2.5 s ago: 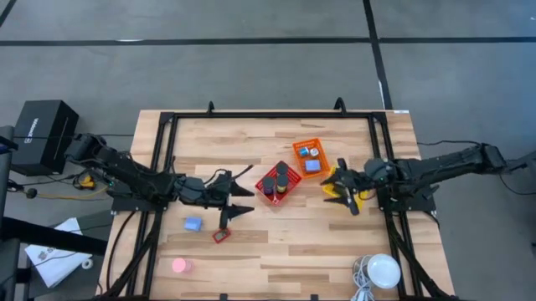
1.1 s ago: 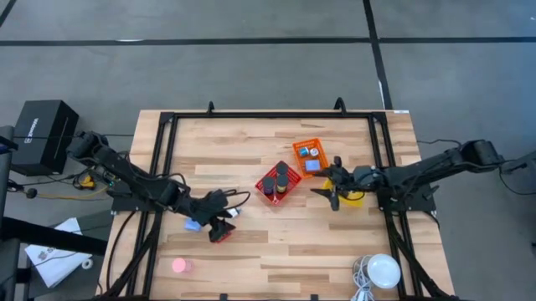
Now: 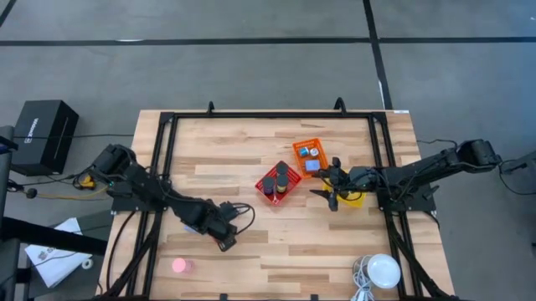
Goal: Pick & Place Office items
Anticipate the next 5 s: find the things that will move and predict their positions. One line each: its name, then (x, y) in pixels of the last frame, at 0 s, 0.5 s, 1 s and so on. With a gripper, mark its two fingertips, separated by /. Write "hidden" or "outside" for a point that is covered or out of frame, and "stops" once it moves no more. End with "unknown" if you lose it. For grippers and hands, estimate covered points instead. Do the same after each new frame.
small red box: (221, 235) hidden hidden hidden hidden (256, 219) (261, 218) (266, 218) (270, 217) (271, 218) (278, 214)
robot's left gripper: (223, 223)/(229, 232) (220, 228)/(226, 238) (222, 227)/(227, 236) (221, 227)/(226, 234) (241, 223)/(244, 231) (264, 215)/(265, 223) (274, 209)/(274, 218) stops
robot's right gripper: (309, 190)/(311, 177) (309, 190)/(311, 177) (309, 190)/(311, 177) (309, 190)/(311, 177) (308, 185)/(311, 173) (310, 205)/(308, 189) (290, 220)/(284, 207) (270, 226)/(264, 217) (264, 221)/(262, 218) (265, 221)/(263, 219) (270, 216)/(268, 214)

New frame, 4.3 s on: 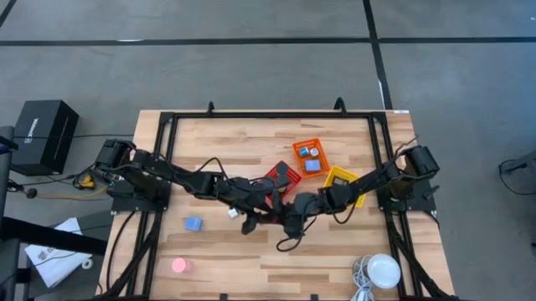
small red box: (271, 217) (271, 218) (286, 209) hidden hidden hidden hidden hidden hidden hidden hidden
robot's left gripper: (272, 214)/(272, 223) (273, 211)/(273, 221) (274, 210)/(273, 220) (274, 210)/(274, 220) (274, 210)/(274, 220) (274, 211)/(274, 220) (274, 211)/(274, 220) (274, 211)/(274, 220) (274, 211)/(274, 220) (274, 211)/(274, 220) (260, 201)/(262, 210)
robot's right gripper: (264, 221)/(263, 219) (267, 221)/(265, 219) (283, 205)/(281, 203) (337, 185)/(338, 182) (348, 189)/(349, 186) (354, 188)/(355, 186) (356, 190)/(358, 184) (358, 195)/(360, 185) (329, 198)/(329, 189) (314, 213)/(311, 205) (295, 215)/(292, 207)

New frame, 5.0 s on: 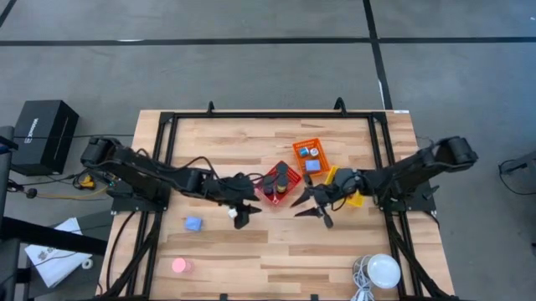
small white block: (234, 213) hidden hidden hidden hidden hidden hidden hidden hidden hidden (253, 213)
robot's left gripper: (260, 201)/(262, 210) (246, 211)/(249, 220) (236, 208)/(240, 217) (229, 206)/(233, 214) (230, 203)/(234, 216) (230, 206)/(233, 217) (236, 209)/(238, 215) (232, 203)/(236, 217) (231, 206)/(234, 218) (232, 207)/(234, 215) (242, 210)/(243, 217)
robot's right gripper: (295, 215)/(292, 207) (281, 221)/(278, 213) (277, 220)/(274, 213) (277, 220)/(274, 213) (277, 220)/(274, 213) (277, 219)/(274, 212) stops

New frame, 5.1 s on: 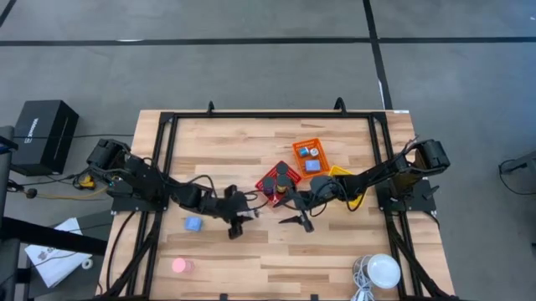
small white block: (253, 213) (263, 217) (266, 217) (268, 216) (270, 215) (270, 215) (271, 215) (271, 215) (271, 215) (274, 212) (280, 206)
robot's left gripper: (249, 211)/(250, 218) (260, 215)/(261, 222) (265, 214)/(266, 221) (267, 214)/(268, 220) (268, 213)/(268, 219) (269, 212)/(269, 218) (269, 212)/(269, 219) (269, 211)/(269, 219) (269, 210)/(269, 220) (270, 210)/(270, 220) (270, 202)/(271, 213)
robot's right gripper: (278, 223)/(273, 208) (281, 231)/(273, 218) (275, 231)/(267, 218) (275, 228)/(267, 217) (271, 224)/(263, 212) (271, 224)/(264, 213) (270, 223)/(265, 216) (270, 222)/(266, 217) (269, 221)/(266, 216) (270, 221)/(266, 215) (276, 209)/(273, 203)

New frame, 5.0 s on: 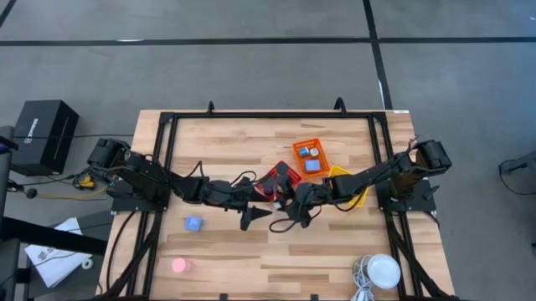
small white block: (280, 206) hidden hidden hidden hidden (318, 158) stops
robot's left gripper: (270, 202)/(271, 213) (270, 200)/(272, 211) (270, 200)/(272, 211) (270, 201)/(272, 212) (270, 201)/(271, 212) (268, 198)/(268, 209) (269, 197)/(269, 209) (248, 199)/(248, 211) (224, 208)/(224, 221) (210, 218)/(207, 231) (200, 215)/(198, 229)
robot's right gripper: (276, 209)/(273, 203) (297, 180)/(296, 173) (308, 165)/(308, 158) (307, 163)/(308, 158) (316, 171)/(316, 166) (317, 186)/(316, 181) (307, 184)/(307, 179) (300, 191)/(299, 178) (299, 195)/(298, 182) stops

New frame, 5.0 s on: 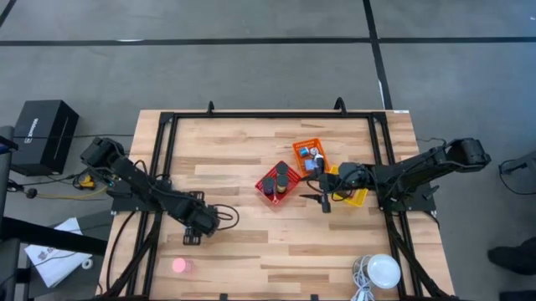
light blue box: (193, 223) hidden hidden hidden hidden hidden (256, 215) (258, 214) (256, 218) (258, 219) (261, 216)
robot's left gripper: (200, 215)/(199, 229) (199, 215)/(197, 230) (198, 218)/(194, 233) (198, 218)/(191, 232) (194, 216)/(188, 230) (200, 219)/(195, 231) (251, 216)/(249, 229) (261, 209)/(259, 221) (259, 213)/(257, 225) (262, 214)/(258, 227) (263, 209)/(260, 222)
robot's right gripper: (299, 195)/(298, 182) (299, 195)/(298, 182) (299, 195)/(298, 182) (299, 195)/(298, 182) (299, 195)/(298, 182) (298, 195)/(297, 181) (295, 212)/(291, 201) (270, 221)/(266, 207) (260, 224)/(253, 211) (262, 225)/(252, 214) (260, 223)/(254, 216)

